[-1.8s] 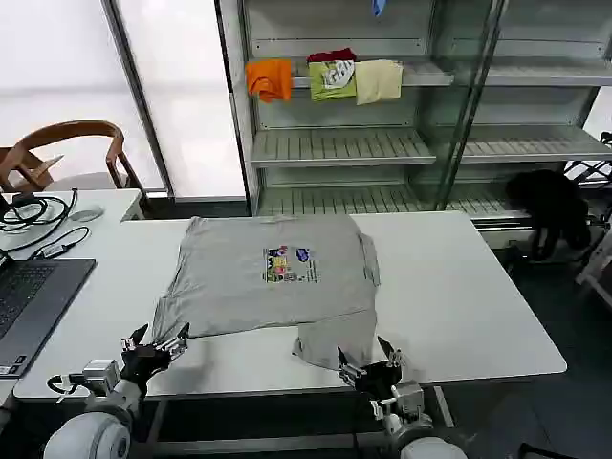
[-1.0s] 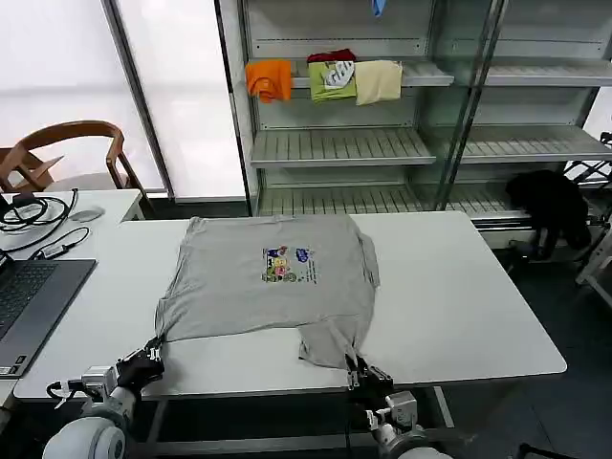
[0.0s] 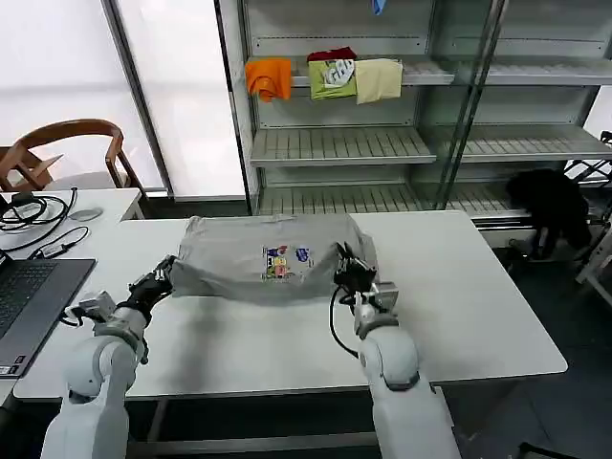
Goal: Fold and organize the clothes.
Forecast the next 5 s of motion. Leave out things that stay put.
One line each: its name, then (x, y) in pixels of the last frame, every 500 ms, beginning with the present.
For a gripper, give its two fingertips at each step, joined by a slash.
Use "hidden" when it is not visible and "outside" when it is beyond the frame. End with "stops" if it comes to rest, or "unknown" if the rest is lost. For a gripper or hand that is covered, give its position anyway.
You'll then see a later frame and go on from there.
robot's left gripper: (172, 257)/(173, 257) (160, 256)/(188, 250) (162, 256)/(191, 252) (174, 282)/(183, 281) (179, 288)/(180, 288) (180, 289)/(180, 289) (177, 294)/(177, 294) stops
robot's right gripper: (337, 234)/(337, 234) (324, 220)/(352, 215) (330, 221)/(357, 217) (332, 253)/(360, 250) (369, 270)/(369, 270) (365, 274)/(365, 274) (365, 280)/(365, 280) (351, 276)/(373, 274) (356, 277)/(356, 277) (345, 279)/(373, 276) (362, 276)/(362, 276)

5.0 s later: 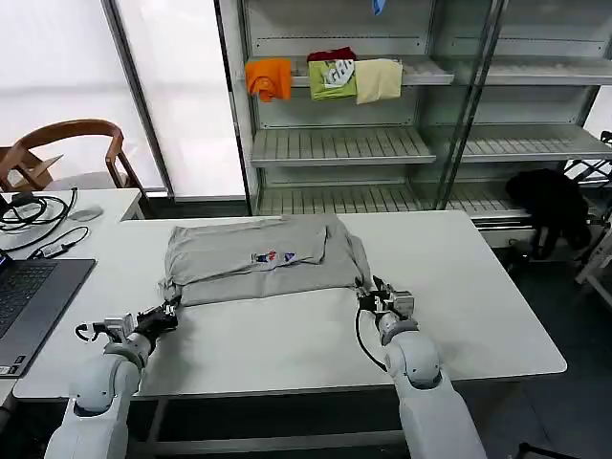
gray printed shirt: (266, 259) (270, 267) (274, 275) (275, 297) (273, 313) (272, 316) (271, 316) (270, 316) (267, 315) (264, 313) (258, 311)
robot's left gripper: (180, 297)/(180, 297) (179, 297)/(179, 297) (176, 301)/(176, 301) (160, 335)/(160, 335) (130, 363)/(165, 357) (108, 314)/(146, 310) (153, 266)/(184, 267) (164, 262)/(186, 263) (177, 270)/(177, 270) (176, 269)/(177, 269) (163, 254)/(163, 254)
robot's right gripper: (362, 276)/(362, 276) (357, 279)/(357, 279) (367, 296)/(367, 296) (381, 337)/(381, 337) (367, 352)/(402, 347) (345, 282)/(381, 276) (322, 241)/(351, 235) (324, 241)/(351, 235) (338, 249)/(338, 249) (332, 246)/(332, 246) (326, 237)/(326, 237)

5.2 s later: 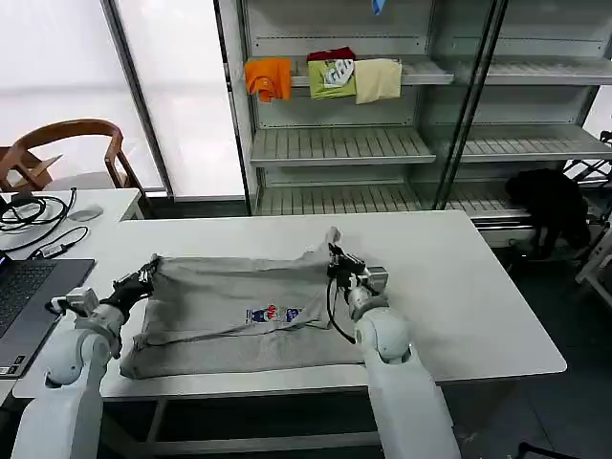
gray printed shirt: (255, 311) (254, 327) (254, 335) (254, 335) (239, 333) (201, 327) (163, 322) (166, 322) (197, 329) stops
robot's left gripper: (158, 259)/(159, 259) (155, 288)/(156, 288) (140, 307)/(168, 306) (132, 322)/(164, 321) (156, 331)/(157, 331) (156, 329)/(156, 329) (64, 286)/(65, 286) (92, 256)/(92, 256) (209, 287)/(217, 288) (239, 310)/(270, 315) (202, 297)/(235, 298)
robot's right gripper: (329, 243)/(329, 243) (352, 276)/(352, 276) (343, 306)/(374, 299) (361, 296)/(394, 291) (375, 266)/(411, 265) (380, 257)/(416, 256) (373, 260)/(408, 259) (371, 269)/(406, 267) (376, 275)/(410, 271) (369, 275)/(403, 271) (369, 278)/(403, 274)

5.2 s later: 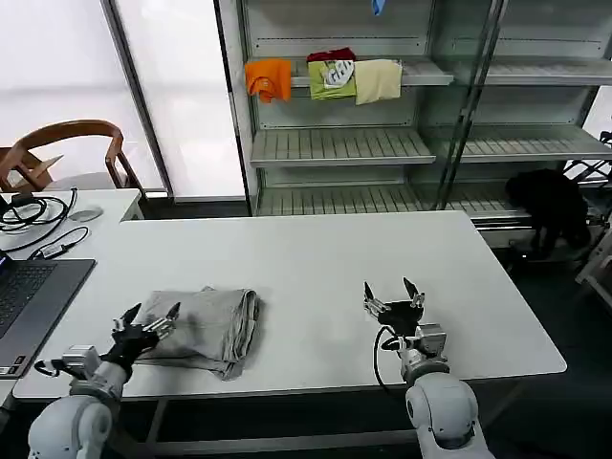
gray printed shirt: (196, 331) (196, 331) (182, 327) (139, 314) (93, 300) (68, 289) (177, 305) (249, 300) stops
robot's left gripper: (156, 303)/(189, 302) (124, 316)/(149, 312) (152, 322)/(153, 322) (150, 314)/(150, 314) (52, 264)/(52, 264) (76, 251)/(77, 251) (215, 285)/(216, 285) (287, 275)/(317, 278) (254, 257)/(285, 256) (142, 280)/(174, 275) (132, 298)/(163, 292)
robot's right gripper: (366, 280)/(399, 275) (364, 281)/(398, 276) (365, 280)/(399, 275) (368, 279)/(401, 274) (360, 278)/(393, 273) (362, 282)/(395, 277) (371, 283)/(405, 278) (354, 286)/(388, 280) (350, 292)/(384, 285) (355, 296)/(389, 290) (363, 302)/(397, 295)

